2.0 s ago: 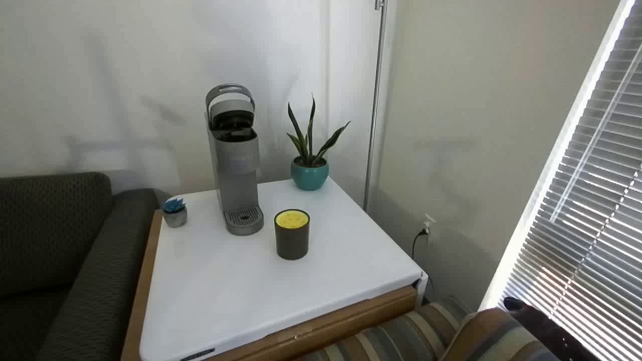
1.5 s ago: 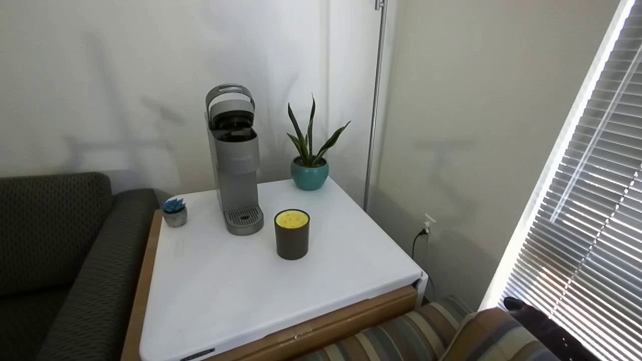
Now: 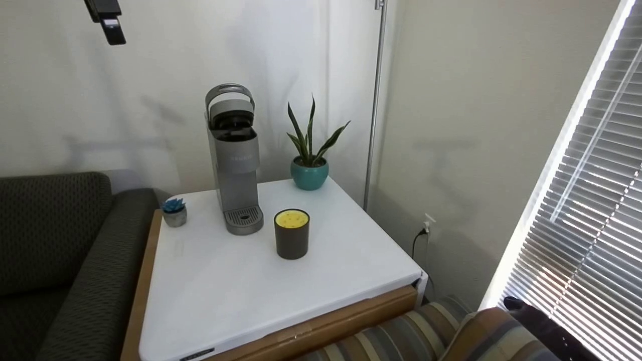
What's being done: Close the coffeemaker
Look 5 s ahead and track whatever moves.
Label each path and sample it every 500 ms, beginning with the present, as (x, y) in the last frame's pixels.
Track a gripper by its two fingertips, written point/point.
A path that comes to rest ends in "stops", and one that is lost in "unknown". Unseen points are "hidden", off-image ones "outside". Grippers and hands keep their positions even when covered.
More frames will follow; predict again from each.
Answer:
black robot gripper: (118, 43)/(116, 42) (137, 42)/(135, 41) (155, 57)/(154, 55) (164, 63)/(162, 62) (188, 66)/(187, 64) (208, 66)/(207, 64) (218, 69)/(217, 67) (233, 86)/(232, 84) (236, 99)/(234, 97) (233, 114)/(231, 112) (231, 125)/(229, 123)

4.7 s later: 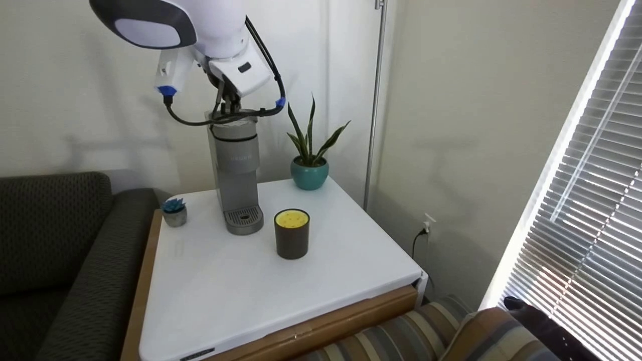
black robot gripper: (233, 118)/(231, 116) (229, 129)/(227, 126) (226, 139)/(224, 136) (227, 140)/(225, 137) (229, 133)/(227, 130) (214, 103)/(212, 101) (234, 92)/(232, 90) (231, 99)/(229, 97) (229, 110)/(227, 108) (227, 122)/(225, 120) (226, 134)/(224, 131)

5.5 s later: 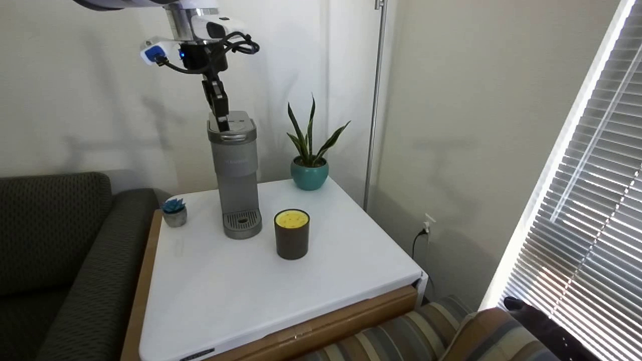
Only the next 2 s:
black robot gripper: (225, 130)/(223, 127) (220, 103)/(218, 100) (217, 92)/(216, 90) stops

